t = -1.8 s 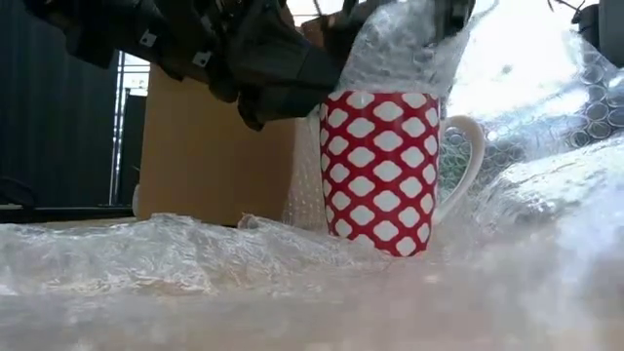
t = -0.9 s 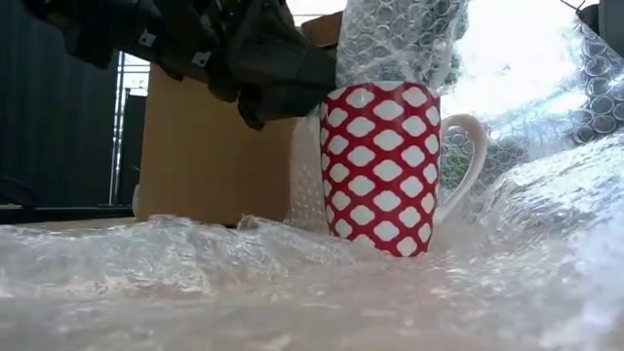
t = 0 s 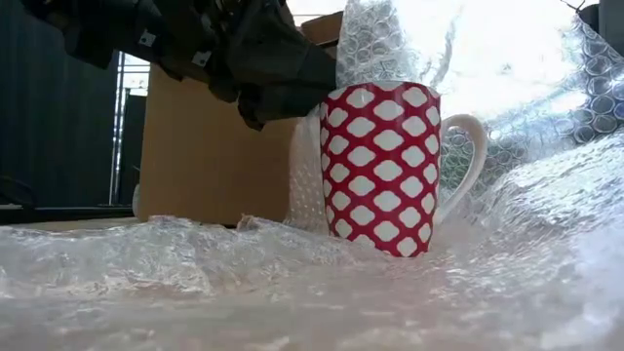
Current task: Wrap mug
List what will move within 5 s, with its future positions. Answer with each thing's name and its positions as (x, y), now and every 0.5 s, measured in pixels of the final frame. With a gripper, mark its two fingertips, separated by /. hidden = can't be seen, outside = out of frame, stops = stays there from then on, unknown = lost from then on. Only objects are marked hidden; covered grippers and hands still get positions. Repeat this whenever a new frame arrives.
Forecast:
red and white patterned mug: (391, 169) (391, 169) (391, 169) (391, 169) (391, 168) (390, 168) (391, 167) (406, 163) (410, 162) (429, 165) (430, 165)
bubble wrap sheet: (382, 224) (382, 224) (382, 224) (382, 226) (374, 233) (365, 241) (357, 248) (371, 246) (371, 246) (375, 244) (369, 248)
left gripper: (375, 96)/(363, 112) (375, 96)/(363, 112) (375, 96)/(363, 112) (375, 96)/(363, 112) (367, 88)/(361, 111) (357, 79)/(359, 110) (347, 67)/(354, 103) (340, 6)/(321, 14) (392, 46)/(378, 56) (437, 68)/(410, 102) (439, 69)/(412, 102)
right gripper: outside (439, 18)/(463, 25) outside (491, 103)/(502, 34) (464, 103)/(479, 55) (433, 103)/(452, 80) (406, 102)/(428, 102) (420, 97)/(441, 97) (423, 96)/(444, 96) stops

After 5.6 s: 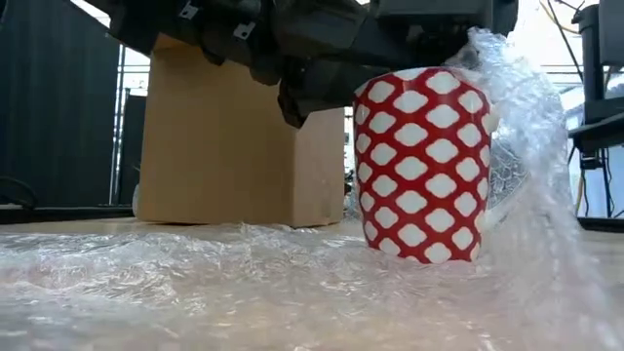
red and white patterned mug: (432, 165) (435, 162) (440, 161) (460, 165) (465, 165) (465, 165) (459, 165) (453, 166) stops
bubble wrap sheet: (363, 252) (372, 246) (380, 239) (380, 241) (380, 244) (380, 244) (356, 231) (331, 217) (322, 214) (336, 226) (336, 226)
left gripper: (442, 70)/(414, 102) (442, 68)/(414, 102) (414, 59)/(402, 98) (438, 18)/(424, 26) (232, 18)/(210, 22) outside outside outside outside outside outside
right gripper: (427, 98)/(449, 98) (434, 88)/(454, 88) (429, 62)/(458, 62) (450, 76)/(473, 74) (479, 22)/(490, 23) outside outside outside (559, 149)/(576, 147) (556, 132)/(577, 137) (558, 137)/(579, 139)

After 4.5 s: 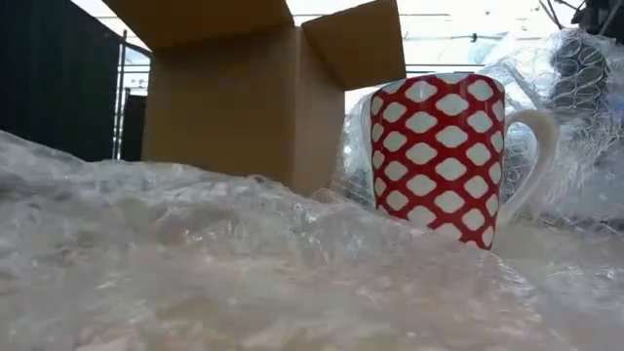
red and white patterned mug: (449, 166) (449, 166) (449, 166) (449, 166) (449, 166) (440, 165) (424, 166) (396, 170) stops
bubble wrap sheet: (336, 226) (336, 226) (336, 220) (334, 191) (331, 161) (389, 146) (416, 142) (396, 155) (393, 158) (394, 155) (393, 148)
left gripper: outside outside outside outside outside outside outside (373, 98)/(356, 105) (373, 98)/(356, 105) (361, 88)/(344, 96) (328, 65)/(315, 73)
right gripper: (556, 132)/(577, 137) (558, 137)/(579, 139) (563, 137)/(582, 137) (574, 112)/(593, 115) (585, 88)/(605, 93) (561, 88)/(583, 96) (530, 103)/(552, 108) (491, 141)/(505, 136) (456, 98)/(470, 93) (436, 66)/(451, 63) (435, 79)/(454, 78)

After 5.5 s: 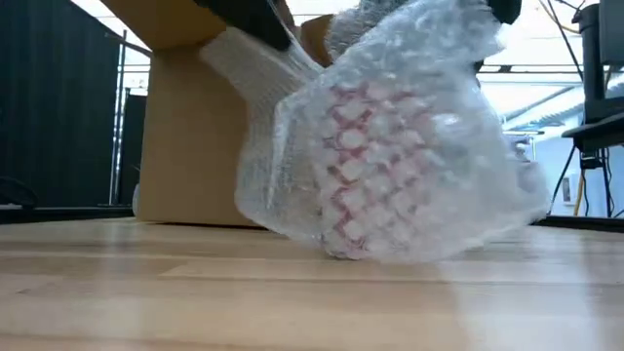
red and white patterned mug: (392, 170) (399, 170) (405, 170) (409, 170) (409, 170) (409, 170) (412, 170) (415, 171) (415, 171) (412, 170) (409, 170)
bubble wrap sheet: (392, 141) (399, 143) (407, 144) (411, 144) (411, 144) (411, 144) (419, 145) (424, 147) (427, 148) (434, 149) (443, 149)
open cardboard box: (246, 115) (250, 116) (255, 117) (258, 118) stops
left gripper: (296, 42)/(286, 50) (327, 64)/(315, 75) (357, 87)/(345, 100) (375, 100)/(362, 115) (374, 99)/(362, 114) (372, 98)/(361, 113) (381, 98)/(368, 113) stops
right gripper: (434, 93)/(456, 93) (428, 95)/(451, 95) (423, 96)/(447, 96) (419, 98)/(444, 98) outside outside (429, 92)/(451, 89) (433, 81)/(454, 79) (453, 59)/(470, 55) (426, 83)/(447, 81) (405, 103)/(429, 103)

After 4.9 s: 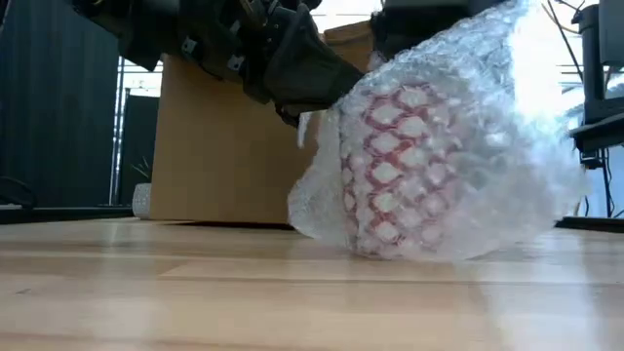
red and white patterned mug: (409, 170) (409, 170) (408, 171) (409, 171) (409, 171) (409, 171) (409, 171) (409, 172) (409, 172) (423, 172) (431, 169)
bubble wrap sheet: (441, 149) (452, 151) (458, 150) (455, 156) (446, 156) (445, 156) (439, 161) (439, 159) (441, 157) (454, 163) (456, 161)
left gripper: (384, 98)/(371, 112) (384, 98)/(371, 112) (382, 98)/(370, 112) (383, 98)/(371, 112) (384, 98)/(371, 112) (384, 98)/(371, 112) (389, 96)/(375, 111) (388, 96)/(375, 112) (386, 97)/(373, 112) (406, 92)/(390, 110) (322, 41)/(297, 44)
right gripper: (405, 102)/(429, 102) (405, 106)/(429, 106) (421, 87)/(445, 87) (407, 106)/(431, 106) (406, 109)/(429, 109) (459, 98)/(488, 100) (422, 114)/(447, 115) (421, 106)/(444, 106) (424, 88)/(450, 88) (429, 122)/(450, 122) (432, 123)/(453, 123)

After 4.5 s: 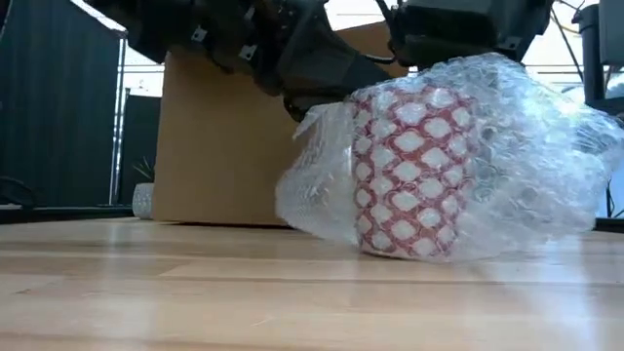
bubble wrap sheet: (454, 163) (456, 161) (458, 159) (459, 158) (462, 157) (470, 155) (463, 155) stops
open cardboard box: (265, 119) (265, 119) (268, 119) (271, 118) (273, 118) stops
left gripper: (406, 92)/(390, 110) (322, 41)/(297, 44) (343, 58)/(325, 65) (365, 75)/(352, 86) (387, 90)/(378, 104) (411, 95)/(398, 110) (406, 91)/(393, 103) (385, 76)/(377, 95) (365, 62)/(361, 86) (373, 32)/(371, 71) (400, 94)/(382, 119)

